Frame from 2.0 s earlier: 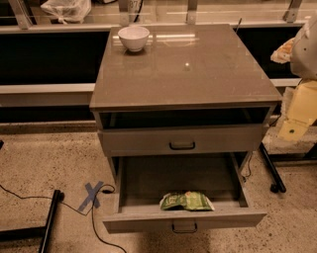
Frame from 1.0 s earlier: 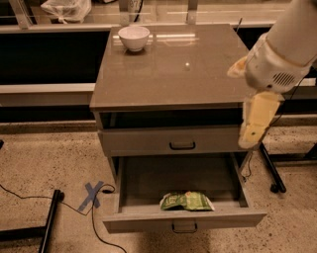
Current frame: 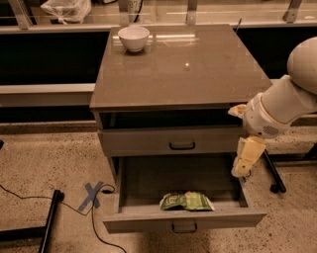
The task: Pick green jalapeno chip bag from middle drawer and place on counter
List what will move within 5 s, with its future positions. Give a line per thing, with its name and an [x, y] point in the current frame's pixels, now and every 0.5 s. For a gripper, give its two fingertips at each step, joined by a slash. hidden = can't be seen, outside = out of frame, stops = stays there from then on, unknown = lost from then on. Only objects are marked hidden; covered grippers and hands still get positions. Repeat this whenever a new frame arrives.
robot gripper: [237, 175]/[229, 112] [229, 178]/[227, 126] [219, 176]/[219, 150] [208, 172]/[209, 167] [199, 177]/[200, 172] [196, 182]/[196, 177] [193, 185]/[194, 179] [191, 187]/[192, 180] [188, 192]/[191, 180] [186, 195]/[189, 180] [185, 195]/[187, 180]

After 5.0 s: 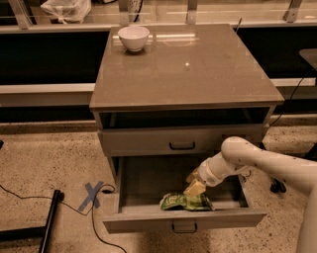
green jalapeno chip bag: [187, 202] [187, 202] [187, 202] [187, 202] [187, 202] [187, 202] [187, 202] [187, 202] [188, 202] [190, 202] [195, 195]
robot gripper: [185, 195]/[187, 180] [185, 195]/[188, 180] [185, 199]/[188, 180] [183, 203]/[188, 180] [183, 204]/[188, 180] [183, 205]/[188, 181] [182, 206]/[187, 182] [181, 208]/[185, 185] [182, 205]/[184, 189] [184, 200]/[185, 192] [190, 189]/[190, 185]

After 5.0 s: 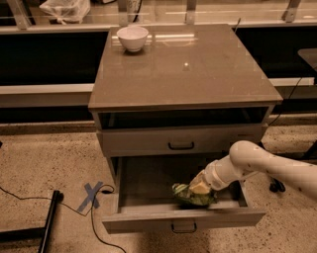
green jalapeno chip bag: [195, 195] [209, 175] [223, 153] [232, 122] [241, 85] [239, 59] [229, 46] [222, 50] [217, 57] [215, 62] [215, 62]
robot gripper: [190, 189]/[190, 185] [205, 169]/[205, 164] [220, 146]/[221, 140] [228, 113]/[229, 106] [234, 75]/[236, 67] [231, 49]/[233, 41] [221, 38]/[221, 31] [215, 43]/[216, 35] [211, 52]/[213, 33] [211, 64]/[219, 25] [219, 81]/[240, 12]

